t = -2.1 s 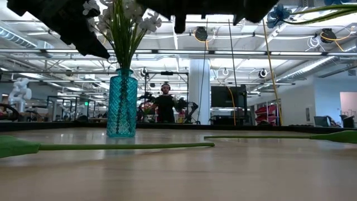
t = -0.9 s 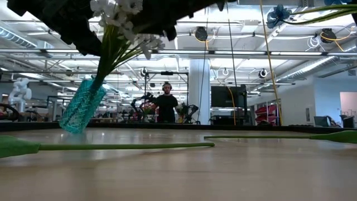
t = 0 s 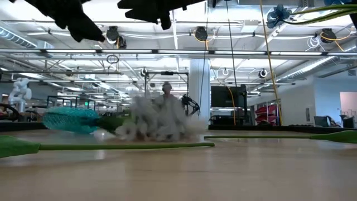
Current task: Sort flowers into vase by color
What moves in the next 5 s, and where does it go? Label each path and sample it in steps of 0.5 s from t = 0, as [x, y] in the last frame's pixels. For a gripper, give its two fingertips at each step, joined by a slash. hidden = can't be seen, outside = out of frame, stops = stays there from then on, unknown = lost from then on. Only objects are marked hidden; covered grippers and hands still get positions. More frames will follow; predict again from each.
teal glass vase: [71, 120] [72, 121] [72, 121] [72, 121] [72, 121] [72, 121] [71, 121] [69, 121] [81, 114] [112, 78] [117, 84]
bunch of white flowers: [136, 119] [139, 114] [139, 113] [139, 113] [139, 113] [139, 113] [139, 113] [140, 114] [155, 106] [169, 44] [140, 34]
robot's left gripper: [104, 39]/[101, 34] [85, 60]/[81, 56] [78, 87]/[70, 87] [78, 90]/[71, 89] [91, 87]/[77, 91] [90, 90]/[73, 91] [85, 115]/[61, 118] [80, 130]/[63, 133] [92, 122]/[80, 125] [122, 82]/[120, 79] [129, 78]/[134, 73]
robot's right gripper: [120, 5]/[126, 14] [145, 27]/[150, 34] [192, 46]/[195, 52] [203, 51]/[205, 56] [203, 51]/[204, 56] [200, 49]/[202, 55] [198, 48]/[200, 54] [198, 48]/[200, 54] [198, 48]/[200, 54] [203, 50]/[205, 54] outside/[231, 5]

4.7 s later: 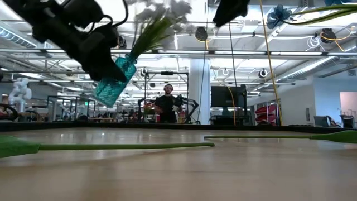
teal glass vase: [115, 81] [119, 86] [128, 98] [136, 107] [138, 108] [137, 108] stops
bunch of white flowers: [151, 34] [131, 35] [137, 44] [139, 51] [141, 52] [140, 52] stops
robot's left gripper: [126, 85]/[126, 80] [126, 87]/[132, 84] [134, 98]/[141, 97] [142, 108]/[149, 107] [144, 110]/[151, 107] [143, 111]/[150, 111] [143, 110]/[151, 110] [143, 109]/[151, 110] [143, 111]/[150, 111] [142, 112]/[150, 112] [142, 106]/[149, 105]
robot's right gripper: [213, 25]/[216, 29] outside/[233, 3] [226, 4]/[229, 10] [228, 6]/[230, 12] [228, 6]/[231, 13] [230, 8]/[233, 14] stops

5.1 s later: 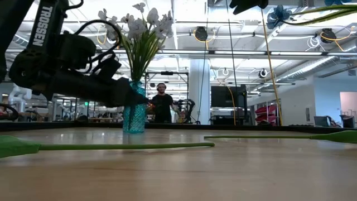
robot's left gripper: [142, 102]/[149, 101] [141, 89]/[148, 88] [132, 80]/[138, 77] [126, 71]/[124, 63] [119, 72]/[110, 59] [127, 65]/[118, 46] [121, 66]/[112, 57] [81, 40]/[64, 36] [84, 50]/[68, 46] [30, 39]/[1, 33] outside
robot's right gripper: [231, 8]/[234, 15] [231, 8]/[234, 15] [231, 8]/[234, 15] [231, 9]/[234, 15] [253, 42]/[256, 45] [274, 70]/[276, 71] [286, 77]/[288, 78] stops

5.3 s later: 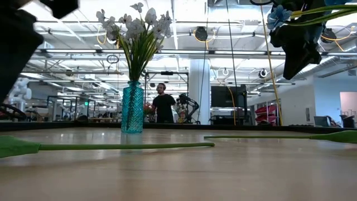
red tulip: [59, 147] [59, 151] [60, 149] [66, 126] [104, 96] [176, 65] [157, 96] [127, 129] [120, 135] [118, 135] [146, 102]
robot's left gripper: outside outside [1, 172]/outside [50, 150]/[50, 150] [119, 93]/[119, 93] [171, 68]/[172, 66] [166, 83]/[167, 83] [160, 93]/[171, 85] [144, 130]/[155, 125] [143, 138]/[145, 138] [180, 89]/[180, 88]

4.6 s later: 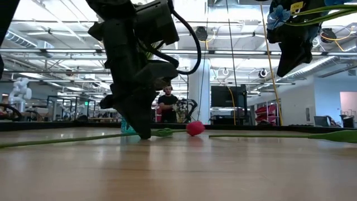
red tulip: [117, 136] [157, 90] hidden hidden hidden hidden hidden hidden hidden hidden hidden
bunch of blue flowers: [318, 13] [318, 13] [318, 13] [318, 13] [318, 13] [318, 13] [318, 13] [318, 13] [319, 16] [319, 16] [322, 21]
robot's left gripper: [145, 138]/[146, 138] [188, 71]/[188, 71] outside outside outside outside outside outside outside outside outside
robot's right gripper: [278, 75]/[280, 77] [288, 78]/[290, 80] [314, 71]/[316, 72] [319, 70]/[319, 71] [325, 66]/[326, 67] [333, 66]/[333, 66] [333, 66]/[334, 67] [333, 66]/[334, 67] [333, 66]/[333, 67] [330, 65]/[330, 66] [330, 65]/[330, 66]

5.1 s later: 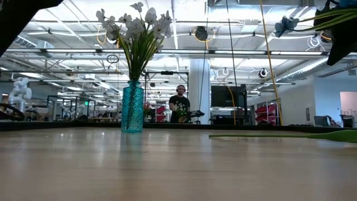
bunch of blue flowers: [323, 21] [325, 24] [330, 26] [336, 28] [340, 27] [339, 23] stops
robot's left gripper: outside outside outside outside outside outside [217, 28]/[219, 19] [244, 59]/[251, 51] [290, 86]/[295, 84] [283, 109]/[281, 112] [275, 136]/[274, 140]
robot's right gripper: [330, 65]/[330, 66] [330, 65]/[330, 66] [330, 65]/[330, 66] [330, 64]/[330, 65] [324, 63]/[324, 64] [315, 60]/[315, 61] [315, 60]/[316, 61] [313, 60]/[313, 61] [310, 59]/[310, 60] stops

